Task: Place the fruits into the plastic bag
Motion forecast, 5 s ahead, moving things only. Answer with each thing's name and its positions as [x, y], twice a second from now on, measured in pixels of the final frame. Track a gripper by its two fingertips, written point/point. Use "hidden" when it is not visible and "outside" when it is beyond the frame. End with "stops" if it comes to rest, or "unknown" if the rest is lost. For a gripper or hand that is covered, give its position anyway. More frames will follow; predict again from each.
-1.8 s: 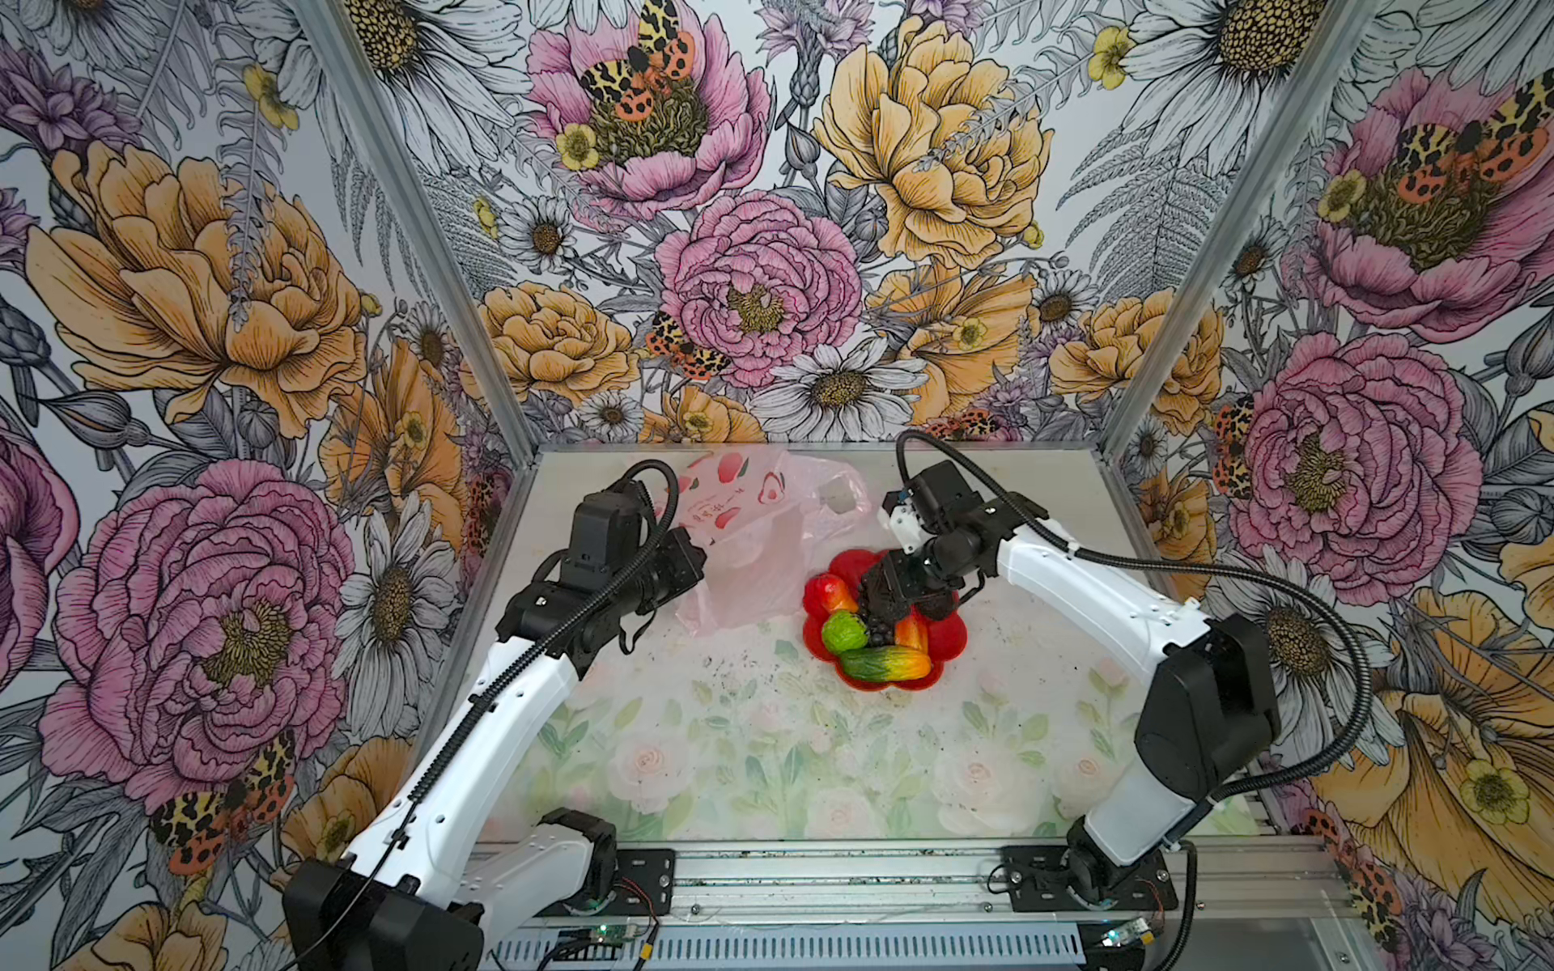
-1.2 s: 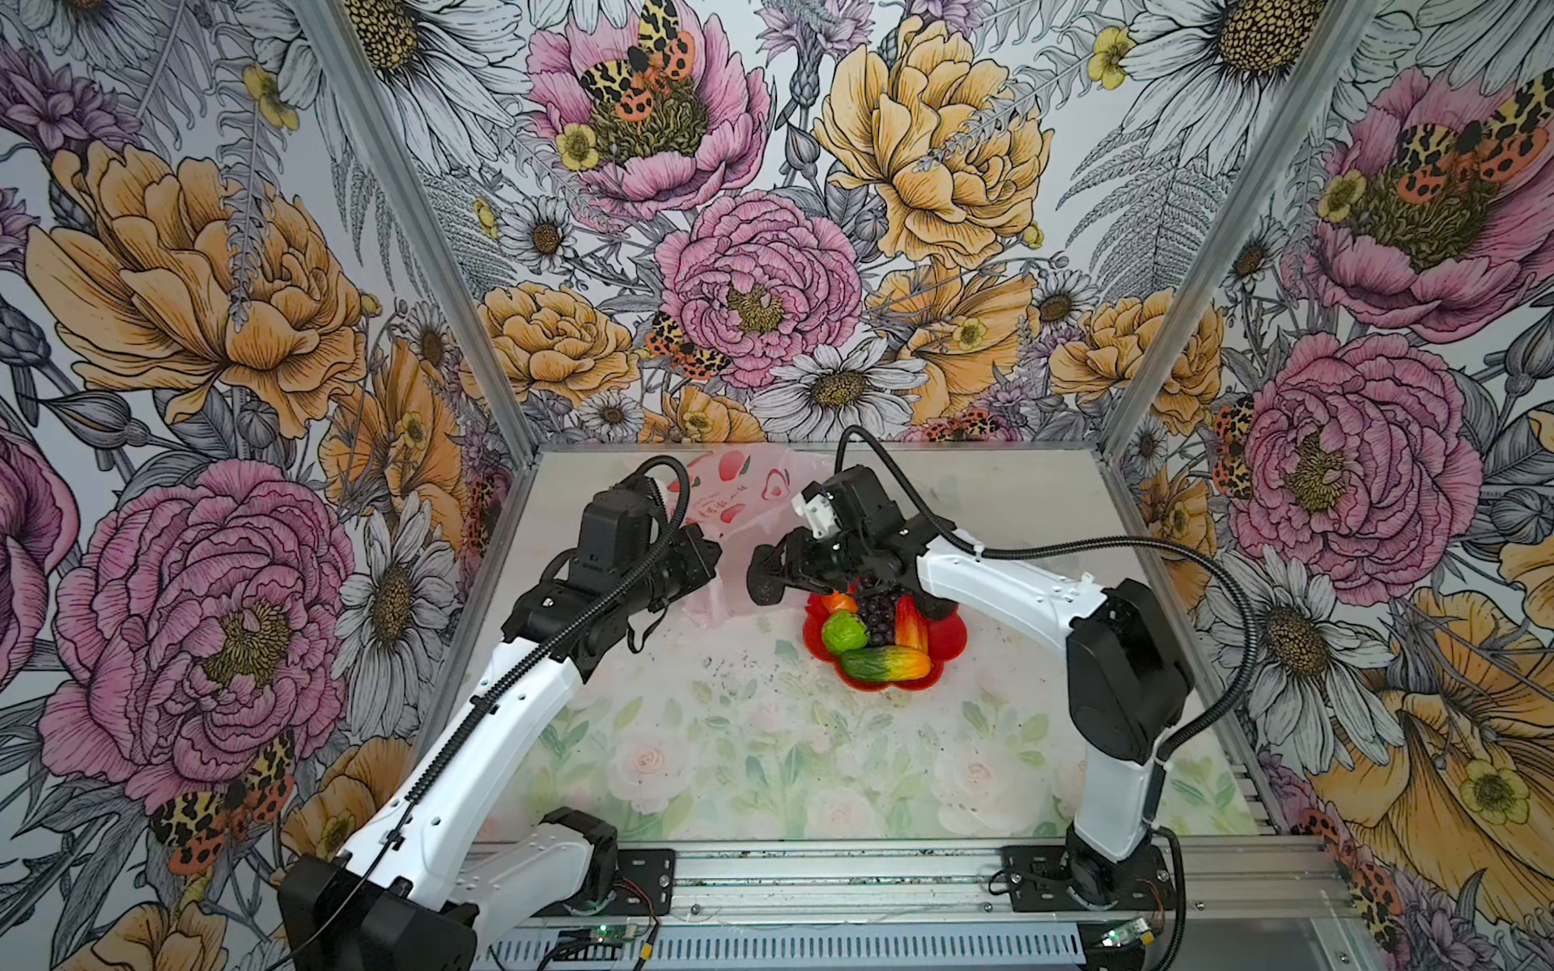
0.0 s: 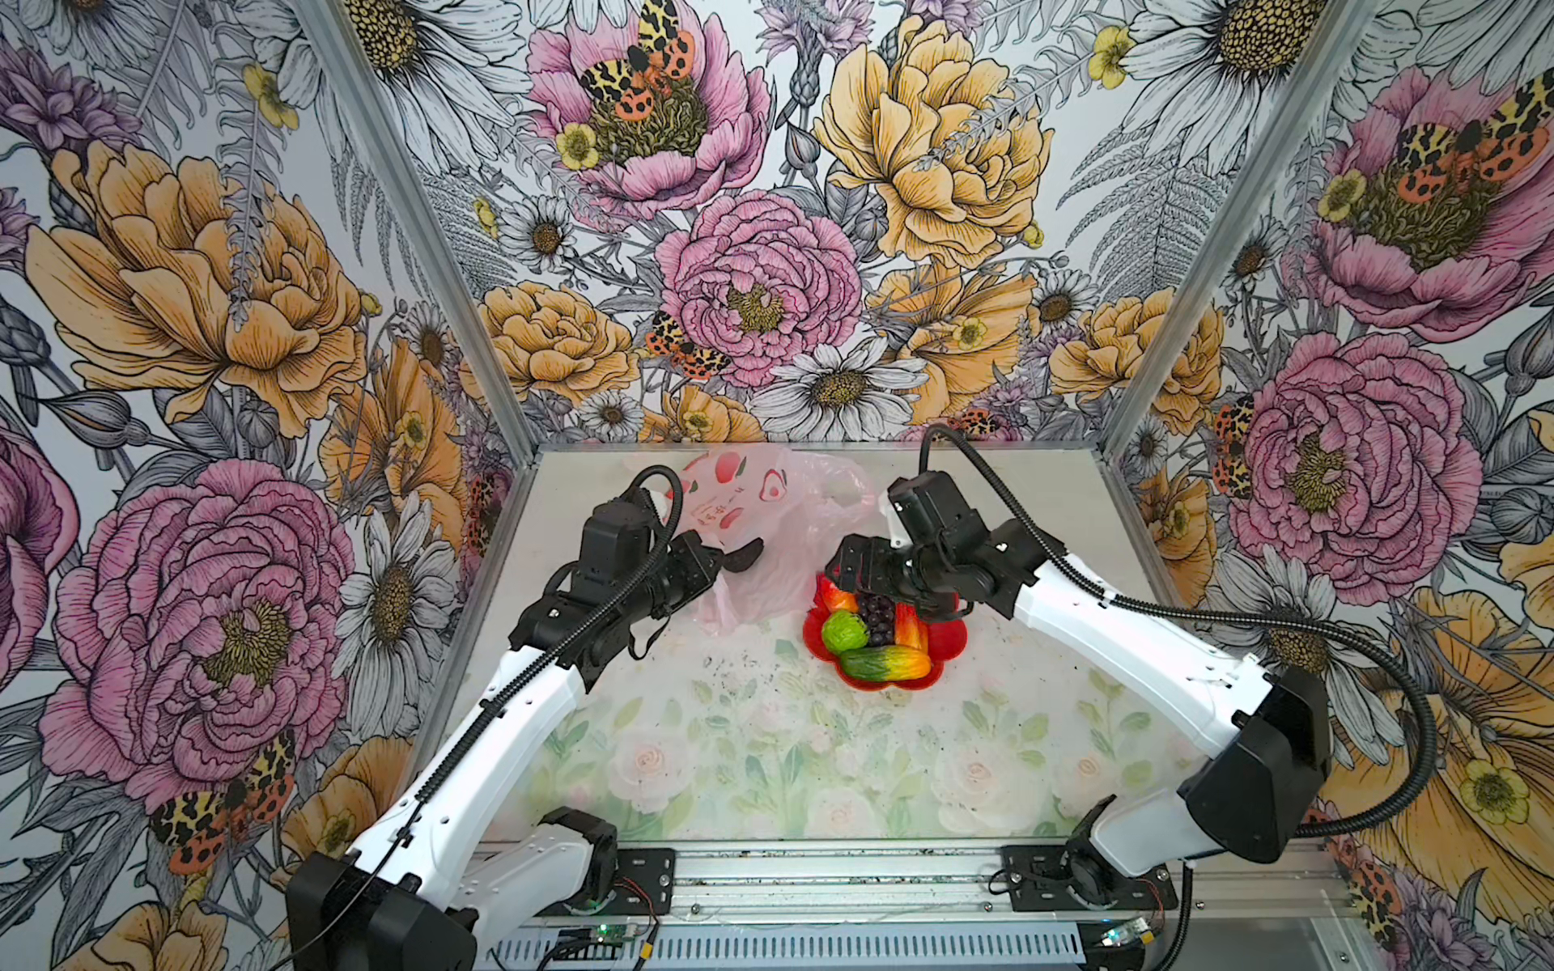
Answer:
dark avocado: [932, 597] hidden [932, 597] [932, 597] [932, 597] [931, 597] [930, 597] [930, 597] [930, 596] [916, 578] [847, 558]
robot's right gripper: [829, 572]/[886, 585] [901, 624]/[959, 624] [903, 592]/[950, 582] [915, 594]/[955, 584] [914, 596]/[947, 588] [916, 598]/[943, 593] [920, 571]/[939, 570] [911, 592]/[946, 589] [913, 603]/[941, 599] [918, 578]/[946, 577] [834, 550]/[857, 559]

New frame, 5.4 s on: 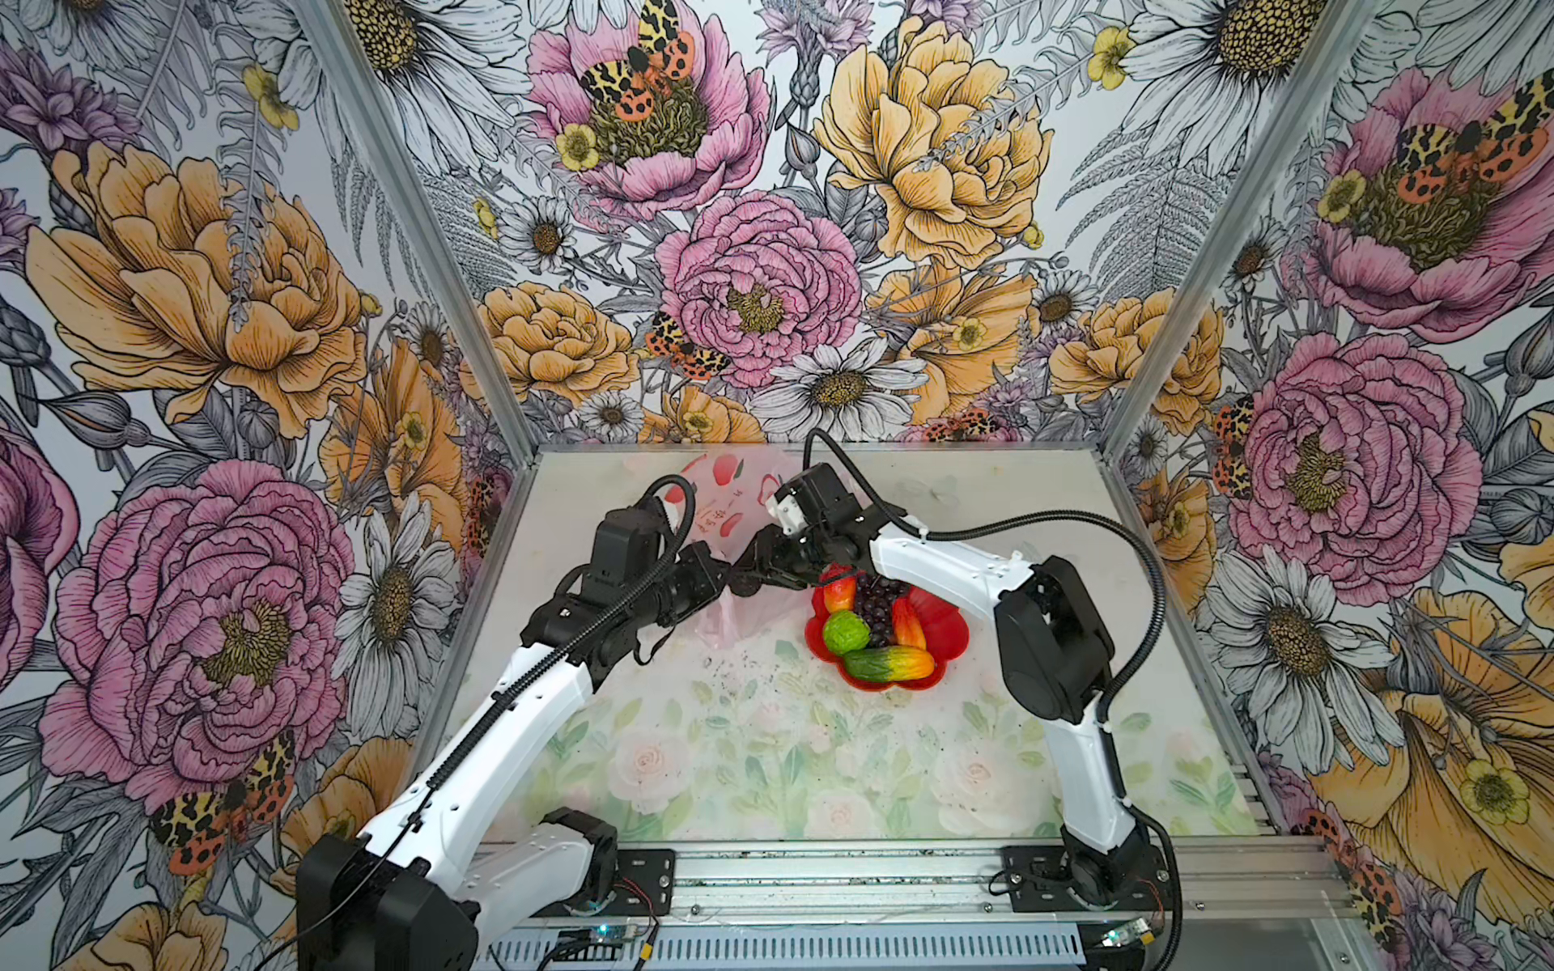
round green fruit: [845, 634] [845, 634] [845, 634] [845, 634] [845, 634] [845, 634] [847, 624] [844, 601] [815, 567] [741, 573] [736, 534]
robot's right gripper: [737, 567]/[758, 576] [693, 555]/[715, 569] [699, 539]/[741, 565] [825, 588]/[882, 602] [823, 634]/[876, 622] [824, 639]/[871, 622] [833, 643]/[868, 630] [851, 608]/[885, 600] [797, 572]/[826, 579] [730, 573]/[757, 582] [720, 519]/[745, 537]

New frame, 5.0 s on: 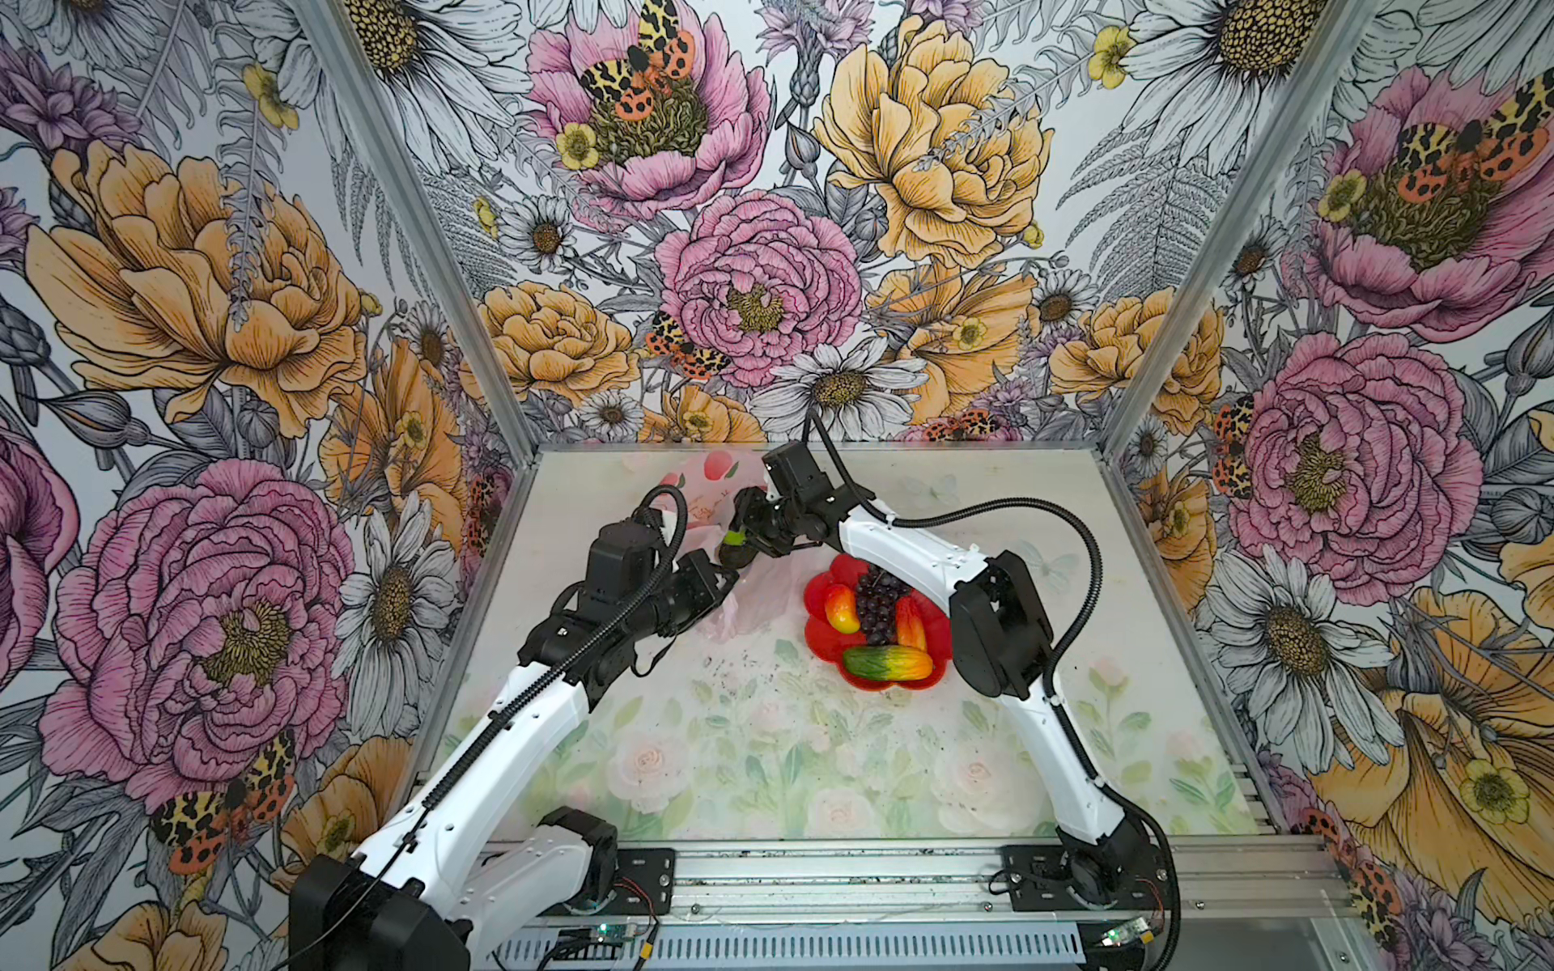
robot's left gripper: [736, 575]/[737, 574] [733, 574]/[734, 573] [726, 569]/[727, 568] [716, 564]/[717, 563] [708, 566]/[708, 565] [699, 573]/[700, 572] stops
robot's right gripper: [720, 519]/[745, 537] [719, 488]/[753, 520] [734, 498]/[776, 530] [838, 571]/[898, 582] [896, 650]/[959, 677] [889, 636]/[928, 680] [885, 640]/[916, 677] [881, 643]/[911, 678] [872, 638]/[908, 682] [863, 615]/[899, 656] [851, 589]/[899, 633]

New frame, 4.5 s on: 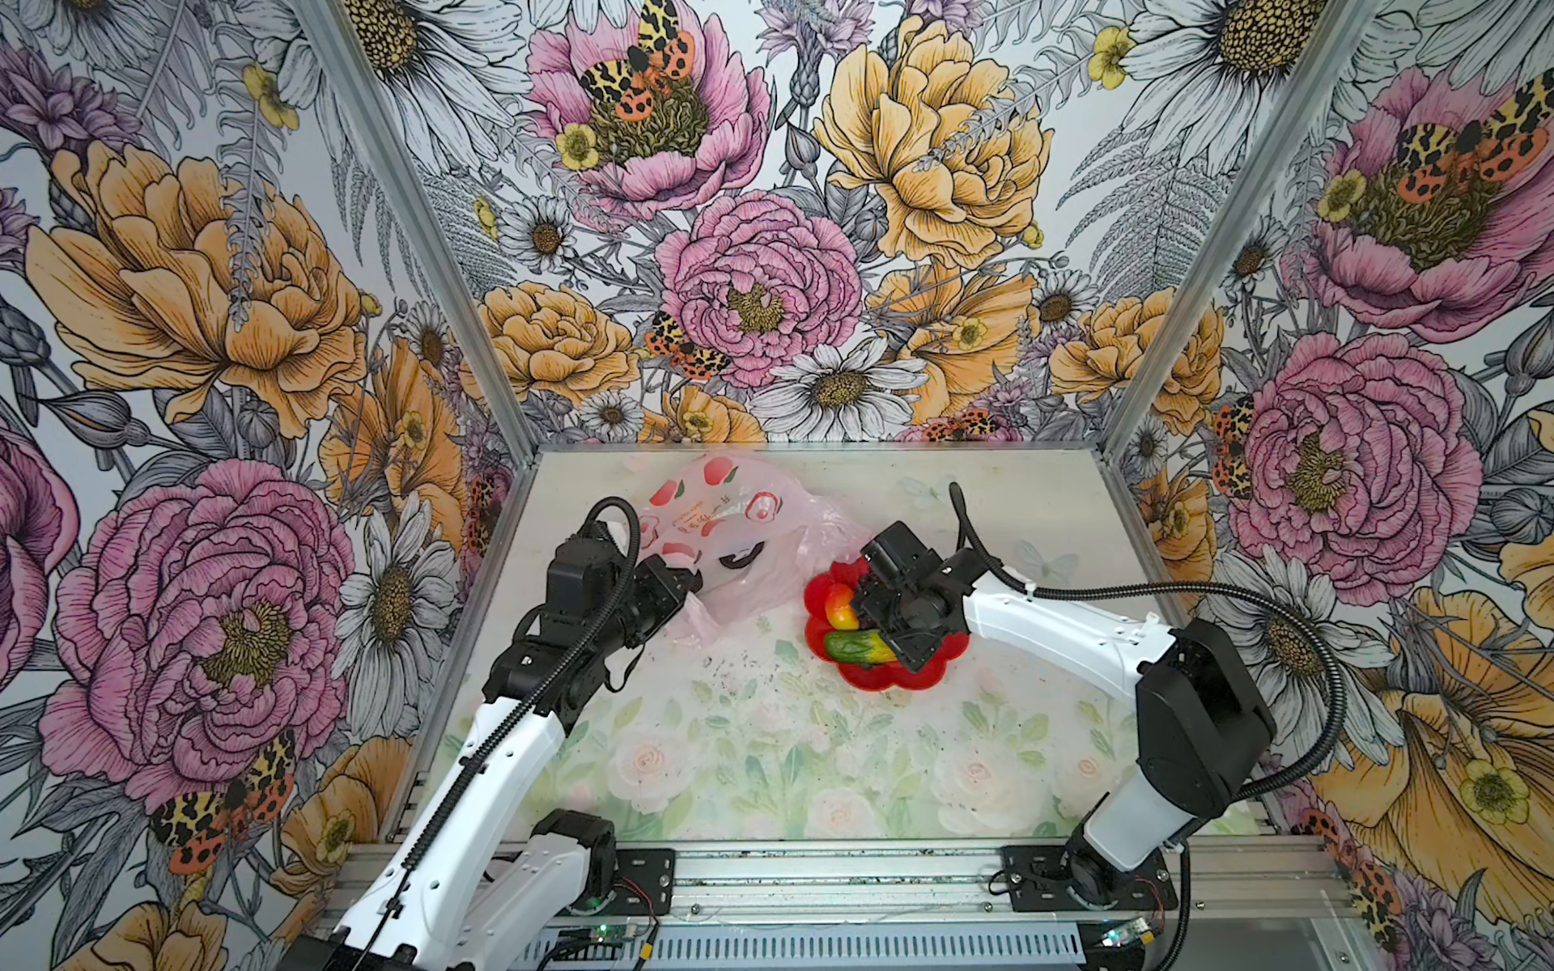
green and orange papaya: [869, 646] [871, 650] [874, 651] [874, 651] [874, 651] [874, 651] [872, 638] [839, 606] [785, 587] [746, 584] [760, 541]
robot's left gripper: [689, 575]/[690, 574] [689, 577]/[690, 576] [688, 578]/[689, 578] [690, 578]/[691, 577] [690, 579]/[692, 578] [691, 580]/[692, 579] [691, 580]/[692, 579] [691, 577]/[692, 576] [696, 580]/[697, 579] [722, 606]/[723, 605] [725, 619]/[726, 618]
robot's right gripper: [862, 611]/[899, 652] [850, 590]/[899, 632] [852, 620]/[911, 600] [864, 659]/[900, 621] [860, 662]/[891, 627] [863, 667]/[889, 637] [867, 650]/[884, 633] [851, 604]/[869, 605] [769, 581]/[783, 591] [730, 570]/[742, 584] [746, 529]/[758, 543]

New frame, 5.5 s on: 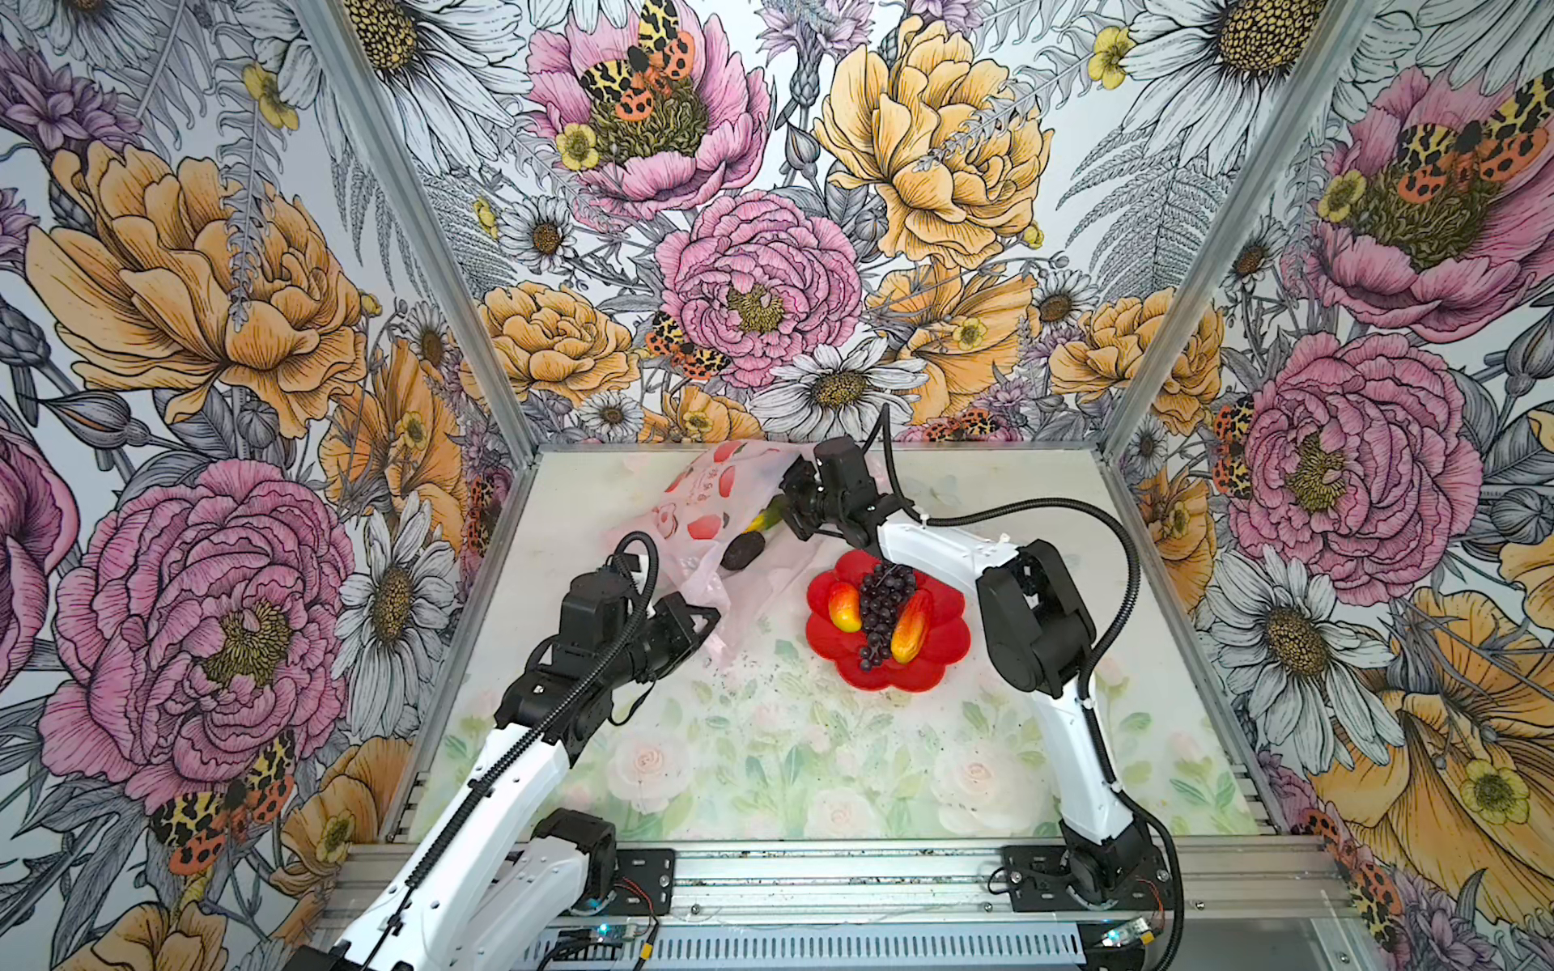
long red-yellow mango: [908, 631] [908, 631] [908, 631] [908, 631] [908, 631] [914, 610] [909, 555] [873, 531] [809, 560] [759, 574] [730, 583]
robot's left gripper: [717, 615]/[718, 614] [718, 607]/[719, 606] [718, 597]/[719, 596] [715, 582]/[716, 581] [704, 587]/[705, 586] [702, 587]/[703, 586] [717, 584]/[718, 583] [722, 579]/[723, 578] [720, 577]/[721, 576] [718, 583]/[719, 582] [726, 589]/[727, 588]
robot's right gripper: [756, 469]/[778, 509] [770, 534]/[801, 567] [852, 614]/[887, 634] [897, 638]/[931, 656] [890, 631]/[924, 646] [901, 621]/[918, 628] [911, 577]/[927, 585] [855, 522]/[868, 529] [794, 577]/[805, 584] [752, 578]/[763, 586] [726, 589]/[737, 597]

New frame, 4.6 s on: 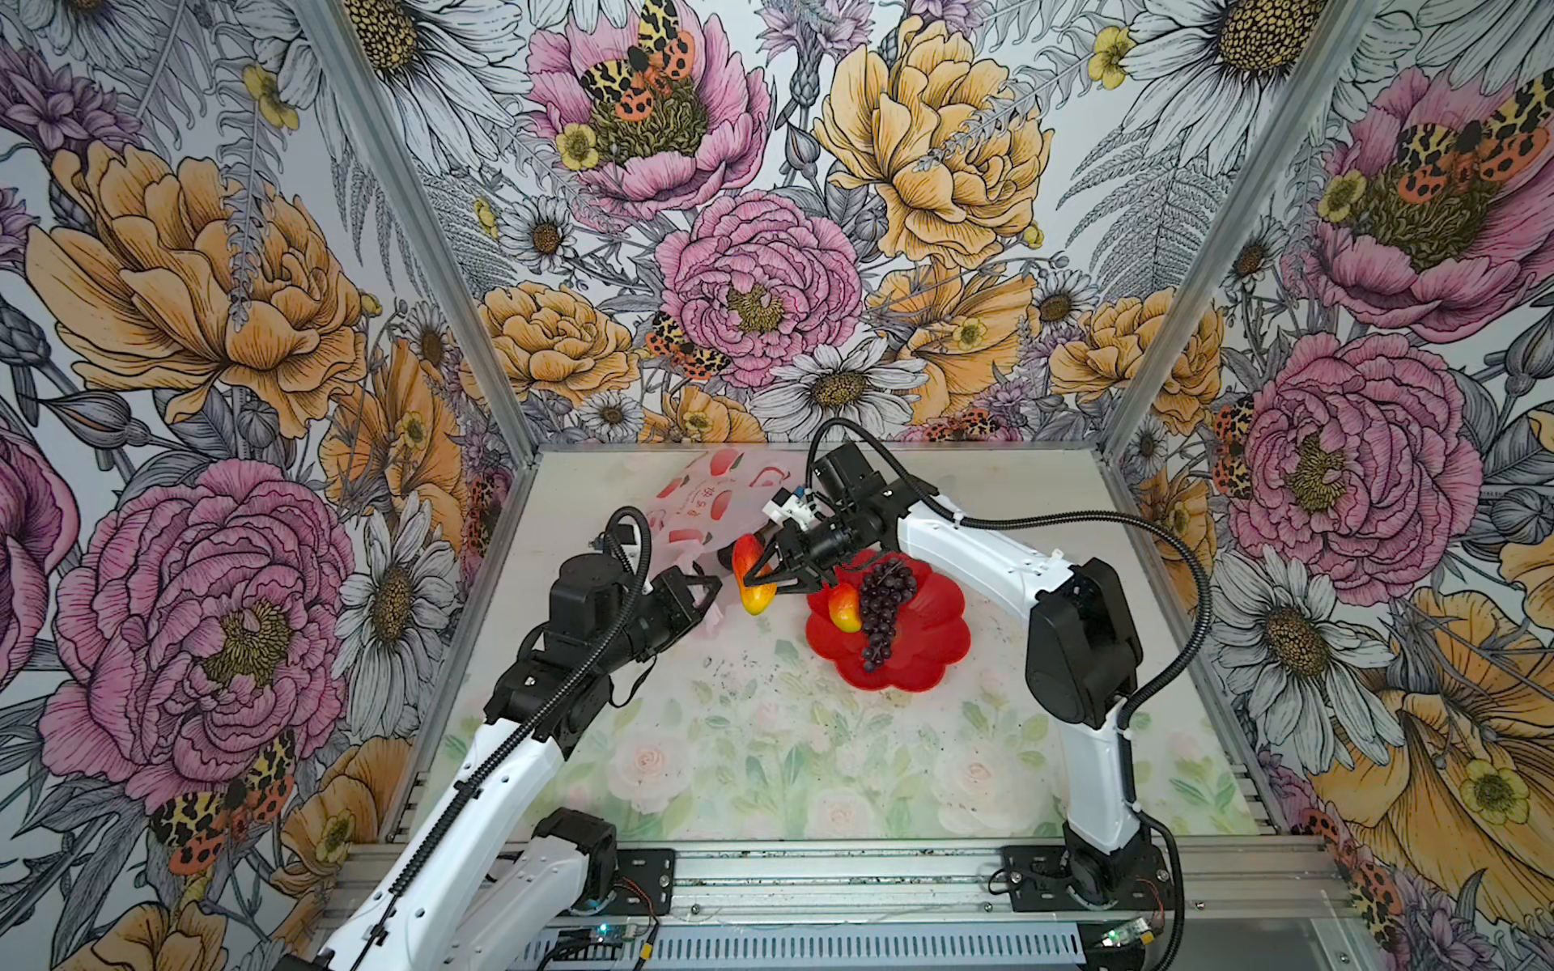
long red-yellow mango: [753, 573] [729, 577] [718, 557] [704, 558] hidden hidden hidden hidden hidden hidden hidden
robot's left gripper: [719, 583]/[720, 583] [730, 594]/[731, 593] [734, 600]/[735, 599] [715, 607]/[716, 606] [712, 610]/[713, 609] [702, 617]/[703, 616] stops
robot's right gripper: [746, 585]/[758, 592] [722, 581]/[733, 589] [697, 571]/[710, 577] [678, 583]/[690, 582] [665, 582]/[680, 581] [648, 566]/[674, 567] [643, 559]/[671, 562] [666, 577]/[699, 581] [721, 562]/[769, 564] [859, 548]/[911, 565] [878, 620]/[937, 641]

